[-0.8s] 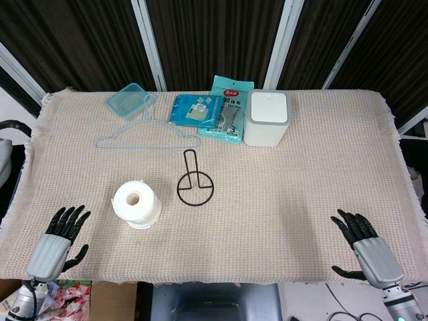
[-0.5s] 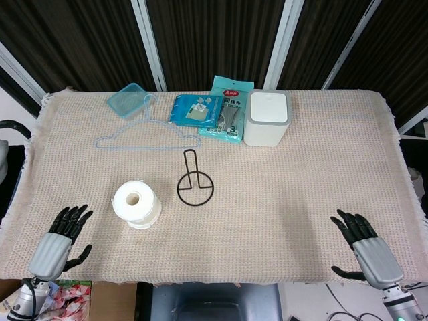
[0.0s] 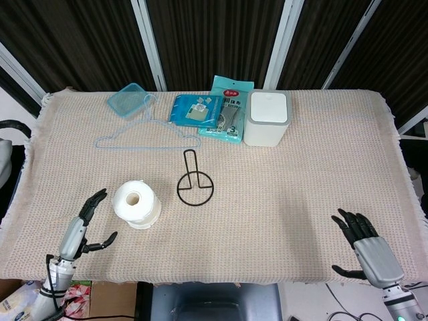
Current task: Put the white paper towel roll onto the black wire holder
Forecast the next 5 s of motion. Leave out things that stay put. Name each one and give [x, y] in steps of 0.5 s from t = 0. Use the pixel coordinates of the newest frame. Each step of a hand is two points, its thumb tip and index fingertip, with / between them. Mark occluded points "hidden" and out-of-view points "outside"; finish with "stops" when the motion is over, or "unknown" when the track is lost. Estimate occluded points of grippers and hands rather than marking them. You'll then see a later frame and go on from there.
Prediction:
white paper towel roll: [137, 205] [138, 205] [139, 204] [136, 196] [139, 167] [166, 136] [184, 136] [188, 144] [187, 147] [191, 179] [191, 179]
left robot hand: [116, 233]/[106, 195] [136, 223]/[128, 186] [138, 219]/[133, 186] [135, 212]/[130, 178] [136, 188]/[128, 146] [163, 158]/[154, 109] [183, 154]/[177, 107] [188, 160]/[184, 113] [188, 165]/[184, 117] [186, 172]/[183, 126] [115, 232]/[118, 198]
right robot hand: [333, 266]/[332, 217] [336, 264]/[336, 214] [336, 264]/[337, 214] [335, 265]/[337, 215] [337, 265]/[339, 215] [343, 263]/[347, 212] [346, 262]/[351, 210] [347, 261]/[353, 210] [347, 261]/[353, 209] [347, 263]/[352, 211] [340, 265]/[341, 215]

